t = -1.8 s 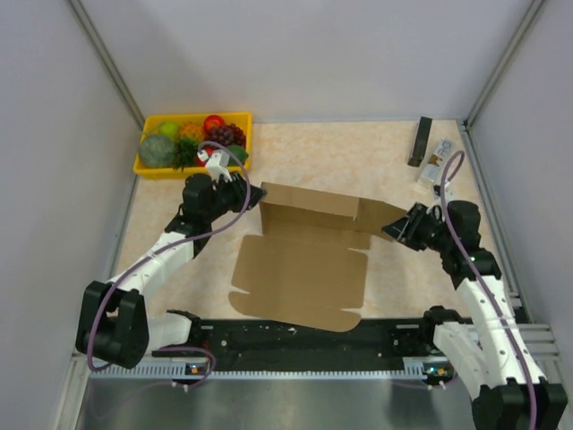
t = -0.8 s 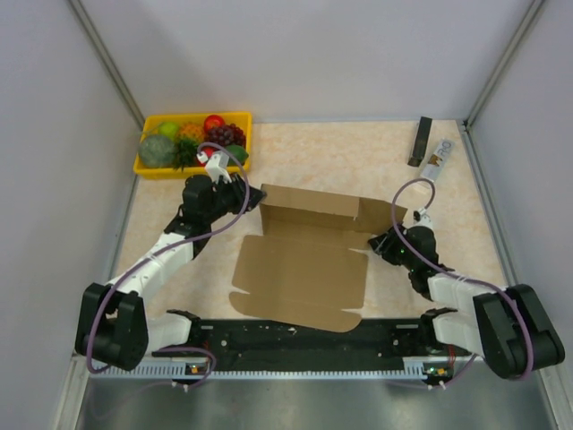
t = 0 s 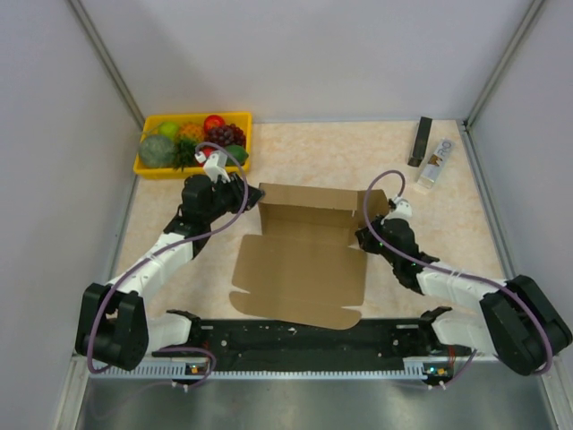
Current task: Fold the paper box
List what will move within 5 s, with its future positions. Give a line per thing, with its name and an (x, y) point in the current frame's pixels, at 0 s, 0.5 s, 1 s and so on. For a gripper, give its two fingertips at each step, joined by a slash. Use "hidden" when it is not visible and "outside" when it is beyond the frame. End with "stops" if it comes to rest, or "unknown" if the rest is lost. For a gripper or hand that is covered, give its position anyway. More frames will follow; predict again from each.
brown cardboard box: (305, 254) (305, 253) (306, 253) (308, 253) (310, 253) (310, 253) (310, 253) (305, 244) (300, 232) (297, 225) (293, 223)
robot's left gripper: (259, 193)/(263, 193) (261, 194)/(264, 193) (261, 194)/(265, 194) (261, 194)/(265, 194) (261, 194)/(265, 194) (262, 194)/(265, 194) (262, 194)/(266, 193) (261, 194)/(266, 193) (247, 195)/(256, 197) (304, 250)/(315, 266) (343, 244)/(352, 258)
robot's right gripper: (357, 232)/(358, 232) (345, 228)/(348, 228) (347, 228)/(357, 230) (358, 236)/(373, 237) (377, 202)/(394, 200) (380, 189)/(392, 182) (374, 199)/(383, 192) (372, 197)/(375, 194) (367, 199)/(368, 199) (362, 201)/(363, 201) (358, 204)/(358, 203)

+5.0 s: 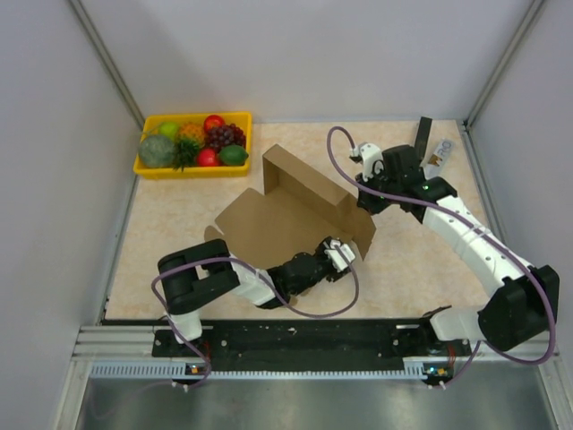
robot's left gripper: (344, 243)/(353, 257) (343, 239)/(351, 248) (340, 242)/(350, 252) (342, 241)/(345, 244) (345, 242)/(347, 243) (345, 240)/(347, 241) (339, 236)/(349, 241) (316, 239)/(331, 247) (318, 244)/(329, 257) (309, 233)/(320, 247) (293, 230)/(303, 241)
robot's right gripper: (358, 204)/(358, 203) (358, 203)/(359, 203) (359, 205)/(359, 205) (359, 207)/(360, 207) (366, 214)/(366, 213) (367, 214)/(368, 214) (366, 212)/(367, 212) (365, 210)/(366, 210) (363, 209)/(364, 209) stops

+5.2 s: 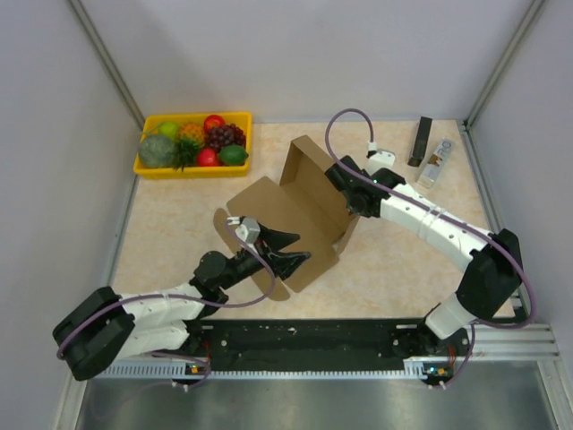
robot's left gripper: (300, 236)/(310, 252) (335, 248)/(340, 261) (347, 235)/(349, 240) (341, 232)/(341, 232) (340, 233)/(340, 233) (336, 233)/(336, 233) (334, 228)/(334, 228) (333, 228)/(333, 228) (331, 224)/(331, 224) (326, 221)/(326, 221) (326, 217)/(327, 218)
robot's right gripper: (365, 206)/(366, 206) (363, 206)/(364, 207) (362, 207)/(363, 207) (357, 208)/(366, 208) (349, 204)/(372, 202) (343, 197)/(373, 188) (339, 202)/(363, 188) (340, 198)/(364, 183) (335, 196)/(351, 187) (334, 197)/(349, 187) (329, 201)/(346, 189)

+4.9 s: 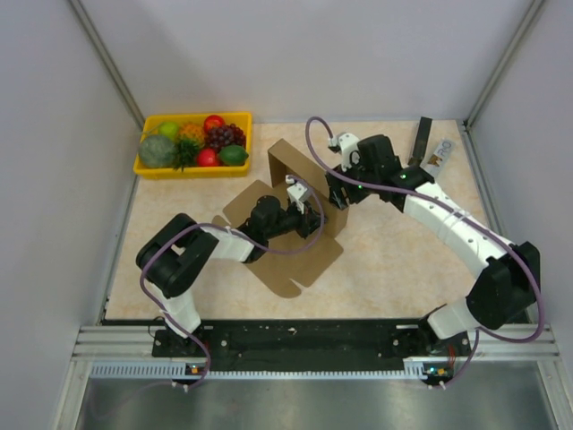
robot's left gripper: (326, 218)/(327, 218) (324, 213)/(325, 214) (323, 208)/(324, 208) (324, 205)/(325, 206) (324, 205)/(325, 206) (310, 207)/(312, 208) (286, 132)/(291, 133) (318, 123)/(324, 124) (322, 131)/(327, 133) (318, 136)/(323, 137) (318, 136)/(323, 138)
robot's right gripper: (330, 200)/(347, 188) (328, 200)/(349, 187) (326, 208)/(352, 196) (328, 209)/(354, 199) (328, 199)/(346, 194) (339, 192)/(345, 191) (336, 186)/(345, 184) (333, 186)/(342, 183) (331, 188)/(347, 184) (333, 192)/(359, 185) (327, 184)/(348, 179)

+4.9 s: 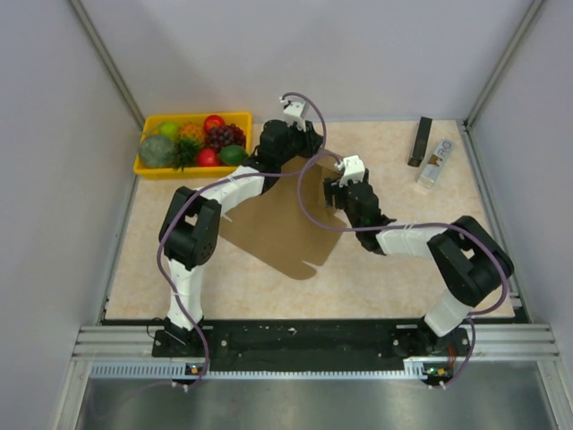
brown cardboard box: (284, 208) (290, 214) (305, 227) (310, 233) (305, 235) (299, 233) (296, 230) (295, 230) (299, 231) (302, 231) (303, 233)
robot's left gripper: (318, 136)/(323, 138) (316, 138)/(322, 140) (266, 129)/(279, 131) (259, 166)/(270, 167) (280, 178)/(286, 178) (280, 181)/(286, 181) (238, 178)/(250, 178) (200, 211)/(216, 204) (218, 211)/(231, 208) (233, 204)/(244, 204) (246, 218)/(261, 220)
robot's right gripper: (327, 185)/(349, 179) (341, 180)/(345, 179) (341, 177)/(342, 177) (335, 180)/(335, 180) (331, 178)/(332, 178) stops

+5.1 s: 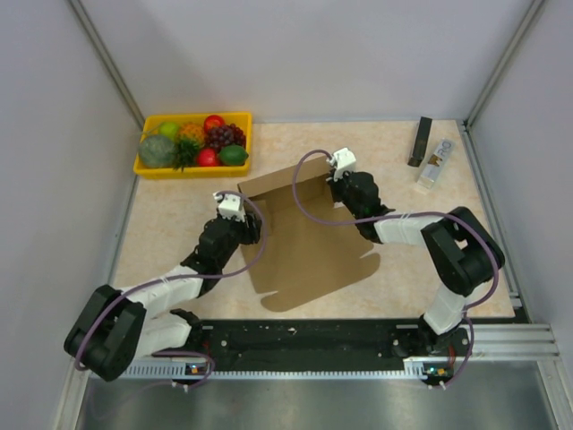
brown cardboard box: (304, 234) (304, 233) (305, 235) (303, 235) (303, 236) (305, 241) (309, 254) (306, 262) stops
robot's left gripper: (246, 216)/(261, 219) (247, 208)/(259, 208) (250, 210)/(250, 210) (249, 211)/(249, 211) (250, 211)/(250, 211) (252, 210)/(252, 210) (260, 214)/(260, 214) (271, 212)/(271, 212) (279, 205)/(279, 205) (273, 206)/(276, 207) (264, 206)/(277, 208)
robot's right gripper: (330, 177)/(330, 177) (331, 178)/(331, 178) (331, 180)/(334, 178) (330, 178)/(331, 177) (326, 183)/(337, 179) (325, 190)/(347, 182) (347, 211)/(377, 200) (308, 193)/(331, 178) (302, 209)/(320, 202) stops

